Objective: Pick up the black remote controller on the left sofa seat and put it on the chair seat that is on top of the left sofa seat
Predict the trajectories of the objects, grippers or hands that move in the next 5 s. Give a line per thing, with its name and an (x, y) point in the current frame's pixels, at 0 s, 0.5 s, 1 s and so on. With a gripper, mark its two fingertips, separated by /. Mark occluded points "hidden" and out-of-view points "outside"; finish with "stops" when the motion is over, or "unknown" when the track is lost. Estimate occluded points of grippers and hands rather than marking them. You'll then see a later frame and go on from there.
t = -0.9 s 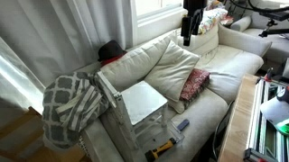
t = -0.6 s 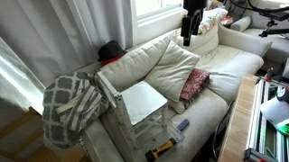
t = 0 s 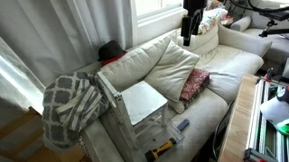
gripper: (194, 35)/(187, 45) (194, 49)/(185, 58) (186, 78)/(178, 87) (185, 85)/(177, 94) (186, 88)/(178, 96) (189, 102)/(178, 107) (190, 109)/(178, 112) (189, 117)/(177, 118) (188, 123)/(176, 121) (186, 124)/(175, 121) (185, 123)/(177, 121)

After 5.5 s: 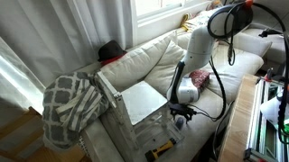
dark remote controller: (180, 122) (182, 118) (184, 114) (181, 106) (177, 97) (170, 98) (160, 102) (155, 103) (153, 102) stops
gripper: (186, 123)/(175, 120) (182, 123)/(177, 122) (185, 115)/(180, 114) (189, 101)/(183, 101) (179, 94)/(174, 96) (163, 89)/(158, 93) (158, 99)/(153, 102) (153, 99)/(149, 103) (153, 95)/(144, 101) (159, 87)/(149, 95) (169, 73)/(158, 81)

